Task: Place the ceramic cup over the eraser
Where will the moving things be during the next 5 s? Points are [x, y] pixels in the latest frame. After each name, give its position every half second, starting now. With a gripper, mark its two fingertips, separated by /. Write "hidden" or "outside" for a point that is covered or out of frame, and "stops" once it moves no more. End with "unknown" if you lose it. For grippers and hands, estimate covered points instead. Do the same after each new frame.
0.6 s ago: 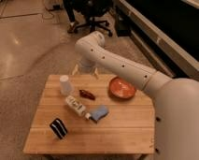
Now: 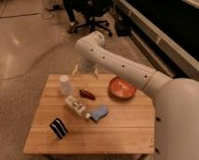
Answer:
white ceramic cup: [66, 85] [66, 85] [66, 85] [66, 85] [66, 85] [66, 85] [66, 85] [66, 85] [66, 86] [64, 87] [58, 87]
robot's right gripper: [94, 78]/[72, 77] [94, 78]/[72, 77] [94, 78]/[72, 77] [94, 78]/[72, 77] [91, 78]/[70, 78] [82, 76]/[62, 78] [76, 75]/[56, 78] [72, 78]/[54, 82] [70, 81]/[59, 85] [62, 84]/[60, 84] [57, 84]/[55, 84]

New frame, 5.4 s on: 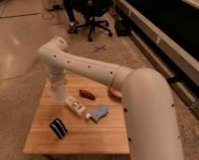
white ceramic cup: [58, 90] [58, 98] [57, 108] [57, 109] [57, 111] [57, 114] [55, 118] [55, 121] [56, 125] [58, 129] [58, 131]
robot's right gripper: [58, 88]/[56, 88] [57, 96]/[56, 96] [55, 104]/[53, 105] [55, 105]/[54, 106] [55, 106]/[54, 107] [55, 110]/[54, 111] [52, 113]/[51, 115] [53, 117]/[52, 118] [53, 120]/[51, 122] [59, 118]/[48, 133] [62, 117]/[45, 139]

